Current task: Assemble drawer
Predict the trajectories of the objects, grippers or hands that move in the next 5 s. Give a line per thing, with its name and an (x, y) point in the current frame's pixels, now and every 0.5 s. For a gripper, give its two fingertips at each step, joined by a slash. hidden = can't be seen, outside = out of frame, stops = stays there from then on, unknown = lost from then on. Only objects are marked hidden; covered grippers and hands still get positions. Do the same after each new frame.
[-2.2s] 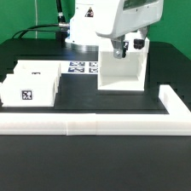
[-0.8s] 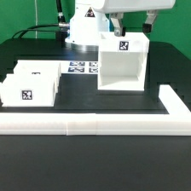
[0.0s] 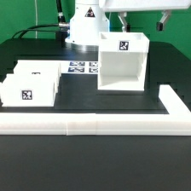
white drawer housing box: (123, 61) (123, 61) (123, 61) (123, 61) (124, 61) (124, 65) (122, 77) (119, 82) (118, 81) (122, 80) (133, 80)
gripper: (130, 32)/(157, 31) (129, 34)/(156, 33) (131, 41)/(157, 41) (138, 43)/(150, 43) (143, 43)/(145, 43) (144, 46)/(146, 46) (142, 56)/(143, 56) (142, 60)/(144, 60) (146, 59)/(148, 59) (150, 60)/(153, 60) (155, 57)/(157, 57)

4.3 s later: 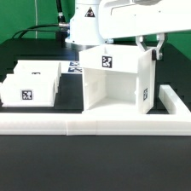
white drawer housing box: (118, 81) (128, 80) (139, 79) (147, 79) (148, 81) (150, 83) stops
gripper: (152, 60)/(154, 59) (153, 58)/(155, 58) (164, 58)/(166, 58) (170, 62)/(171, 62) (175, 69)/(176, 69) (173, 69)/(180, 71) (170, 68)/(185, 71) (153, 44)/(178, 42) (143, 47)/(175, 45) (119, 44)/(155, 40) (87, 38)/(121, 34)

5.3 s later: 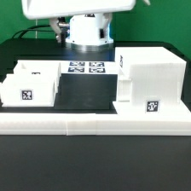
white drawer tray with knob: (29, 90) (29, 90) (29, 90) (29, 90) (29, 90) (29, 90) (28, 90) (34, 90) (44, 90) (52, 93) (57, 93)
gripper: (62, 43)/(95, 40) (57, 47)/(89, 44) (38, 68)/(68, 65) (35, 90)/(64, 88) (38, 92)/(67, 90) (51, 91)/(55, 91) (52, 91)/(53, 91) (59, 86)/(61, 86) (63, 88)/(65, 88) (65, 89)/(67, 88) (64, 90)/(65, 89)

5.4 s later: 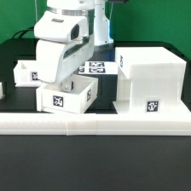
white drawer tray with knob: (67, 94) (73, 97) (79, 99) (91, 100) (92, 101) (92, 102) (93, 102) (96, 103) (99, 103) (101, 103) (104, 103)
gripper: (68, 89)/(69, 88) (68, 89)/(68, 89) (73, 93)/(73, 92) (81, 94)/(81, 94) (82, 96)/(82, 95) (81, 96)/(81, 96) (84, 97)/(84, 96) (86, 98)/(86, 97) (88, 98)/(88, 98) (92, 99)/(91, 98) (92, 99)/(92, 98)

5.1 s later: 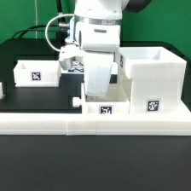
white drawer tray with knob: (104, 103) (104, 103) (104, 103) (104, 103) (104, 103) (105, 102) (108, 103) stops
gripper: (91, 99)/(91, 98) (89, 99)/(89, 98) (89, 99)/(89, 98) (88, 98)/(88, 98) (89, 98)/(88, 98) (91, 99)/(91, 98) (90, 99)/(90, 98) (93, 99)/(93, 99) (95, 95)/(93, 86) (78, 85)/(75, 72) (72, 86)/(69, 73)

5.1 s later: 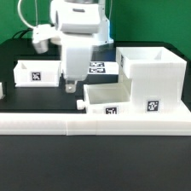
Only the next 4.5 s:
white drawer housing box: (150, 84) (150, 84) (151, 84) (154, 85) stops
white drawer tray with knob: (108, 104) (108, 104) (110, 103) (117, 102) (117, 102) (117, 102) (117, 102) (122, 103) (130, 103) (138, 103)
gripper: (68, 89)/(65, 76) (60, 99)/(58, 83) (65, 103)/(61, 86) (81, 104)/(78, 87) (80, 105)/(80, 87) (81, 103)/(79, 85) (80, 101)/(79, 82) (81, 100)/(78, 79) (101, 104)/(99, 82) (100, 101)/(97, 80)

